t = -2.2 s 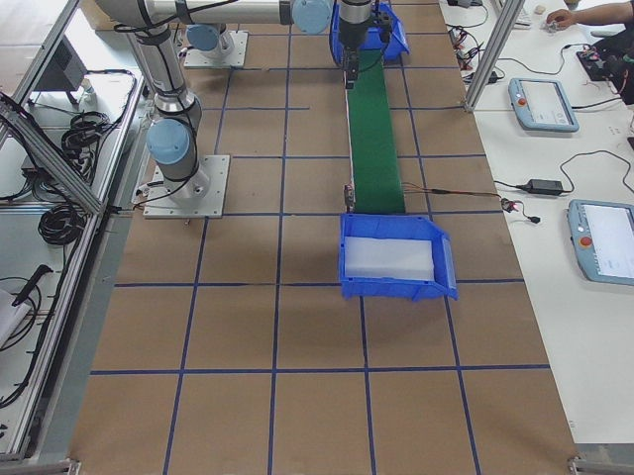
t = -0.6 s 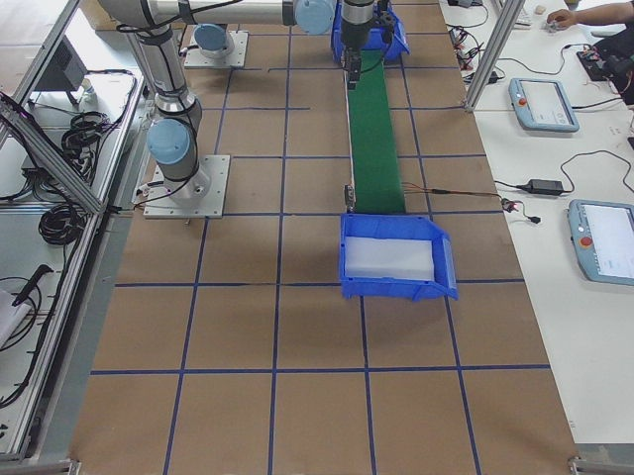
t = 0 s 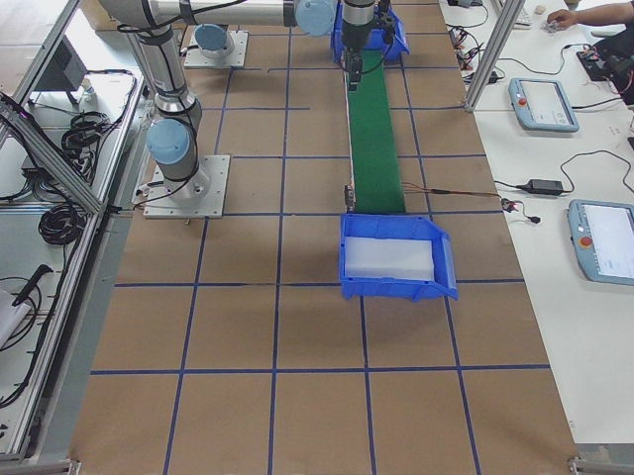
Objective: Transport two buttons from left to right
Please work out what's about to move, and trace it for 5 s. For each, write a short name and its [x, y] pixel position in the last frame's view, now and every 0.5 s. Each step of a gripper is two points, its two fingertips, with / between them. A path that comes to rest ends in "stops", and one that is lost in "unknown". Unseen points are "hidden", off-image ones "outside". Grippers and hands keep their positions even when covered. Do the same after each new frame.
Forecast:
right gripper: [364, 43]/[364, 36] [364, 43]/[364, 36] [364, 43]/[364, 36] [364, 43]/[364, 36] [364, 43]/[364, 36] [364, 43]/[364, 37] [365, 43]/[365, 38] [366, 44]/[366, 39] [368, 49]/[368, 44] [368, 63]/[368, 58] [368, 66]/[368, 60]

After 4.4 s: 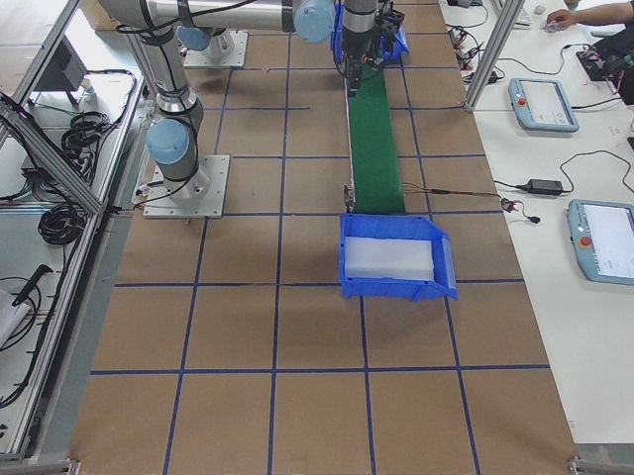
red push button: hidden hidden hidden [368, 68] [368, 71] [368, 73] [369, 76] [369, 78] [369, 80] stops
right gripper: [369, 62]/[369, 57] [368, 66]/[368, 60] [368, 69]/[368, 62] [367, 69]/[367, 61] [366, 59]/[366, 51] [365, 50]/[365, 42] [364, 40]/[364, 33] stops

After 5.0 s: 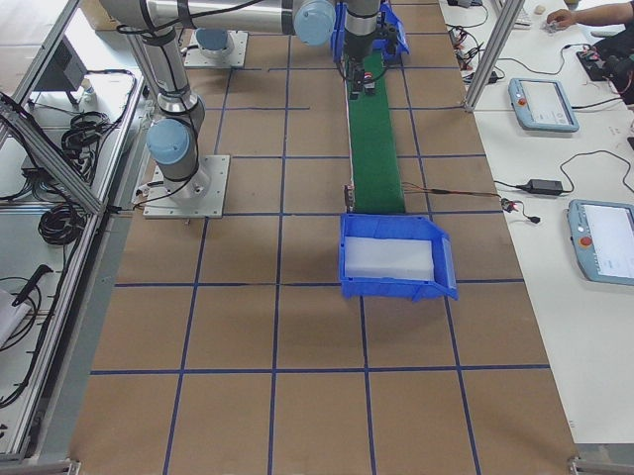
red push button: [369, 84] [369, 86] [369, 88] [369, 91] [369, 93] [370, 95] [370, 97] [371, 100] [371, 102] stops
left gripper: [354, 99]/[354, 88] [354, 98]/[354, 87] [354, 98]/[354, 87] [354, 97]/[354, 86] [354, 97]/[354, 86] [354, 99]/[354, 88] [355, 100]/[355, 89] [357, 101]/[358, 91] [357, 102]/[366, 96] [355, 104]/[375, 107] [353, 107]/[385, 117]
right gripper: [364, 43]/[364, 36] [364, 41]/[364, 35] [364, 40]/[364, 35] [364, 40]/[364, 35] [366, 42]/[366, 37] [367, 52]/[367, 47] [368, 63]/[368, 57] [369, 66]/[369, 59] [368, 59]/[368, 51] [367, 48]/[367, 40] [366, 38]/[366, 30]

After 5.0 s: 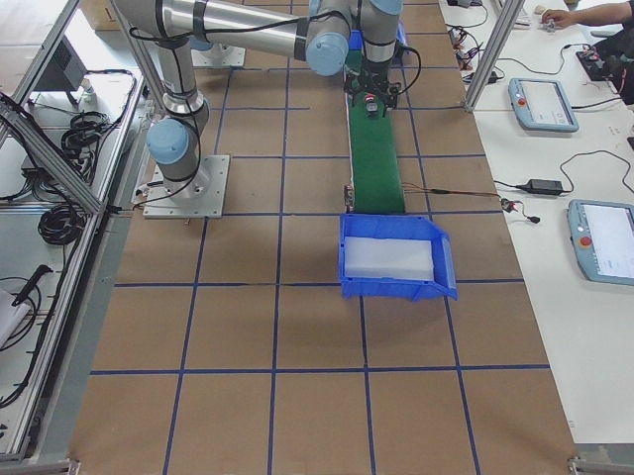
red push button: [371, 106] [371, 108] [371, 111] [371, 113] [372, 115] [372, 118] [372, 121] [372, 123] [373, 126] stops
left gripper: [353, 106]/[384, 117] [359, 127]/[390, 133] [365, 147]/[396, 149] [368, 158]/[400, 157] stops

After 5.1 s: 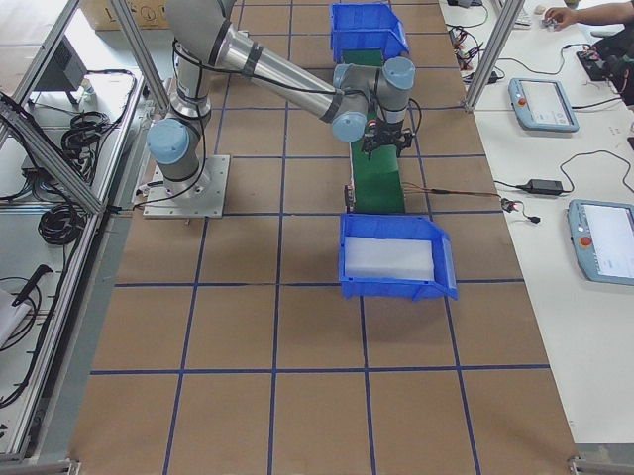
red push button: [373, 132] [374, 135] [374, 137] [375, 140] [375, 144] [376, 148] [377, 151] [378, 154] [378, 157] stops

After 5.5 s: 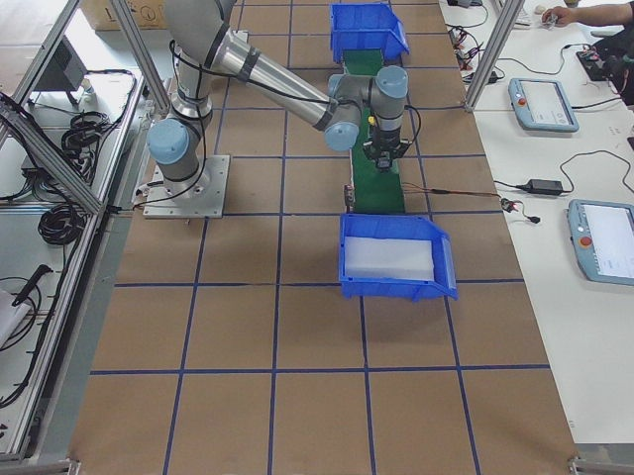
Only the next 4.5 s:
red push button: [383, 159] [389, 198] [395, 236] [393, 253] [390, 263] stops
yellow push button: [373, 126] [374, 129] [374, 132] [375, 135] [375, 139] [375, 143] [375, 146] [375, 150] [375, 154] [375, 158]
left gripper: [376, 164]/[390, 164] [382, 203]/[397, 203] [388, 242]/[403, 242] [384, 254]/[408, 255] [378, 252]/[412, 255] [378, 213]/[410, 214] [378, 173]/[409, 173] [376, 160]/[405, 159] [372, 163]/[401, 162] [369, 166]/[398, 164]

